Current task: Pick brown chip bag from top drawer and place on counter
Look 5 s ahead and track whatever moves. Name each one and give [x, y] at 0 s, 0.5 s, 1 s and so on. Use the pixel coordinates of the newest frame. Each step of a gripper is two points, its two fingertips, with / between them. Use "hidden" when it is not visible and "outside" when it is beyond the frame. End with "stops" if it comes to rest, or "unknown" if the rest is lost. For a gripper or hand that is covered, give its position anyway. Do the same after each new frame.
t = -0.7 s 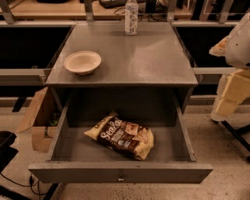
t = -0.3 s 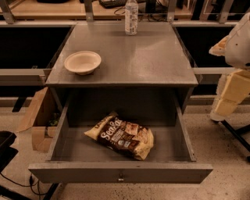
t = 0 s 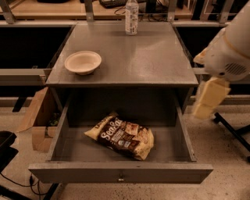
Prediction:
brown chip bag: [122, 136] [122, 136] [122, 136] [122, 136] [122, 136] [122, 136] [122, 136] [121, 135] [121, 132] [126, 127] [138, 112]
robot gripper: [196, 121]/[196, 108] [164, 128]/[165, 114] [143, 134]/[145, 120] [130, 139]/[133, 125] [122, 143]/[125, 129] [120, 146]/[122, 132] [118, 145]/[120, 134] [118, 141]/[120, 135] [121, 136]/[122, 132] [127, 130]/[128, 127] [140, 114]/[140, 111]

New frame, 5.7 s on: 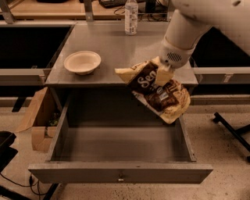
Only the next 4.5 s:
brown chip bag: [155, 87] [166, 60] [169, 23] [153, 30] [148, 32] [146, 38] [141, 52] stops
robot gripper: [158, 88]/[158, 84] [167, 60]/[167, 56] [169, 24]/[168, 22] [153, 31]/[152, 28] [148, 33]/[147, 30] [147, 35]/[146, 31] [142, 39]/[143, 33] [138, 41]/[141, 31] [152, 38]/[154, 28] [168, 34]/[169, 27]

